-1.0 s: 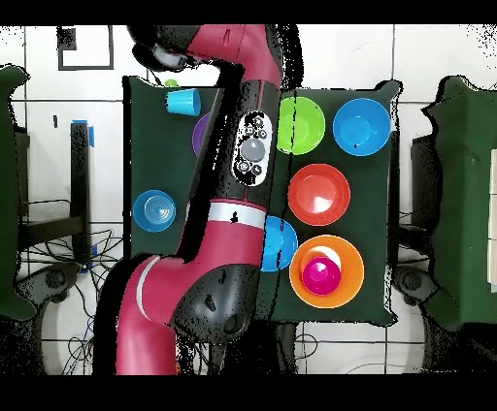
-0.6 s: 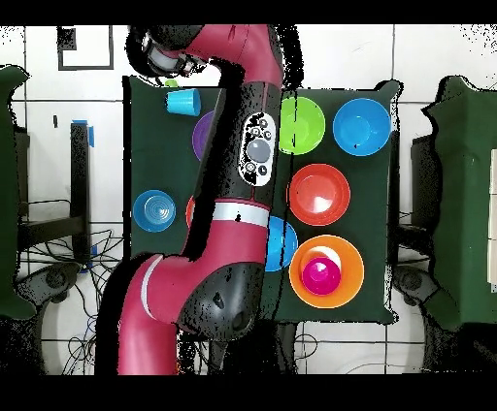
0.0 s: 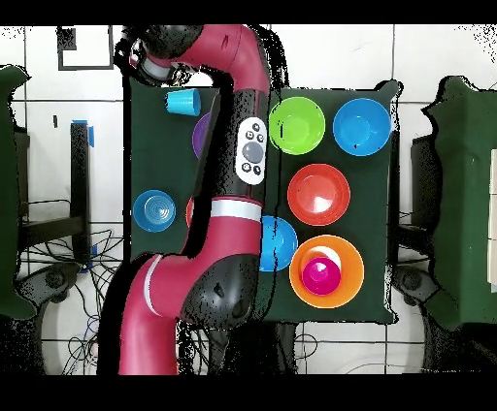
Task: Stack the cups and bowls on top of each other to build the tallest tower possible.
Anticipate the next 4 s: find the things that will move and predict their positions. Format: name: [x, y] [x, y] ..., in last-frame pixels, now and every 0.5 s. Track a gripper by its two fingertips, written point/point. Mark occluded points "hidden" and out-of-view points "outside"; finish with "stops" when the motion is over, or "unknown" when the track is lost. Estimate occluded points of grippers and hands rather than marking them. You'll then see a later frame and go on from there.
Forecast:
robot gripper: [148, 73]/[165, 82] [139, 87]/[157, 96] [152, 92]/[171, 99] [164, 94]/[181, 95] [165, 81]/[184, 83] [192, 79]/[211, 86] [200, 86]/[218, 93] [196, 84]/[213, 92] [193, 68]/[211, 76]

